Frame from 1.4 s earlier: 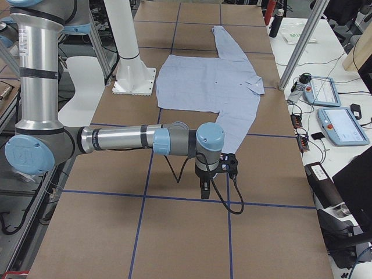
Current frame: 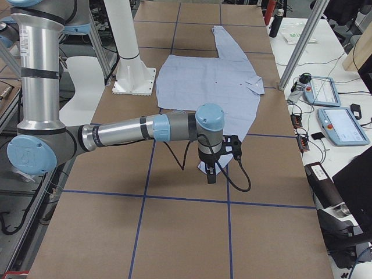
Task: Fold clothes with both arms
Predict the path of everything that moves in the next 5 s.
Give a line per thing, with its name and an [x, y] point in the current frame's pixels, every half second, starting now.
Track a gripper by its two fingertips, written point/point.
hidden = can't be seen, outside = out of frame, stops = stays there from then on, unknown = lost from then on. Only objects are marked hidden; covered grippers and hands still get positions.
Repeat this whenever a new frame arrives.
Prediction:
robot's right gripper: [208, 161]/[210, 181] [211, 150]/[215, 169] [212, 145]/[214, 163] [210, 151]/[211, 168] [205, 155]/[207, 170] [201, 157]/[204, 170] [200, 158]/[203, 169] [199, 160]/[202, 170] [199, 163]/[201, 171] [200, 164]/[201, 170] [203, 166]/[203, 167]

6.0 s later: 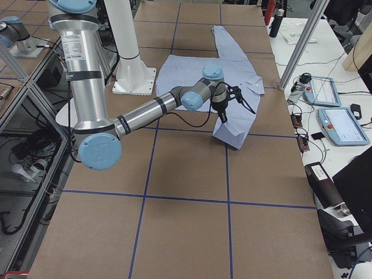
light blue shirt: [213, 88] [212, 85] [211, 83] stops
robot's right gripper: [224, 121]/[224, 121] [232, 83]/[232, 83] [230, 64]/[230, 64] [228, 59]/[228, 59] [225, 56]/[225, 56] [226, 49]/[225, 55] [229, 60]/[229, 68] [227, 71]/[226, 80] [224, 73]/[223, 79] stops

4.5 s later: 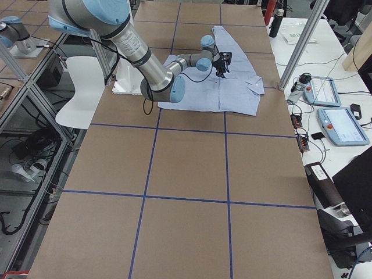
robot's left gripper: outside outside outside outside outside outside outside outside outside outside/[222, 3] [222, 10]/[222, 14]
robot's right gripper: [225, 72]/[224, 77] [226, 72]/[225, 77] [225, 73]/[224, 78] [225, 70]/[225, 70] [224, 63]/[224, 63] [226, 56]/[224, 61] [228, 53]/[226, 63] [236, 56]/[235, 64] [234, 72]/[236, 82] [225, 96]/[230, 108] [216, 122]/[222, 137]

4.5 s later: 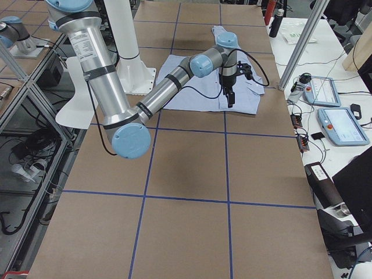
robot's left gripper: outside/[222, 3] [222, 10]/[222, 14] [221, 19]/[222, 23] [218, 24]/[219, 27] [216, 26]/[217, 29] [215, 27]/[216, 30] [215, 28]/[215, 30] [216, 29]/[216, 29] [220, 29]/[220, 30] [227, 35]/[227, 35] [227, 47]/[227, 47]
robot's right gripper: [225, 95]/[230, 107] [217, 122]/[222, 136] [214, 125]/[220, 140] stops

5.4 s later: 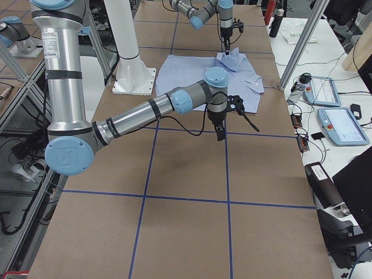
robot's left gripper: [227, 55]/[228, 55] [229, 65]/[229, 65] [225, 71]/[225, 71] [224, 70]/[227, 75] [222, 67]/[225, 73] [209, 55]/[210, 60] [198, 44]/[198, 48] [184, 43]/[183, 49] [178, 47]/[177, 52] [178, 51]/[177, 56] [176, 55]/[176, 59]
robot's right gripper: [215, 124]/[220, 140] [215, 124]/[220, 139] [215, 124]/[220, 139] [215, 124]/[220, 139] [217, 116]/[220, 131] [209, 99]/[208, 112] [191, 86]/[188, 99] [176, 87]/[172, 99] stops

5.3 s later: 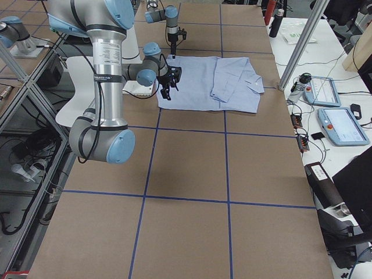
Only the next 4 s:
robot's right gripper: [173, 88]/[170, 100] [173, 88]/[170, 100] [173, 88]/[170, 100] [173, 88]/[169, 100] [171, 89]/[168, 101] [167, 91]/[163, 102] [163, 96]/[160, 103] stops

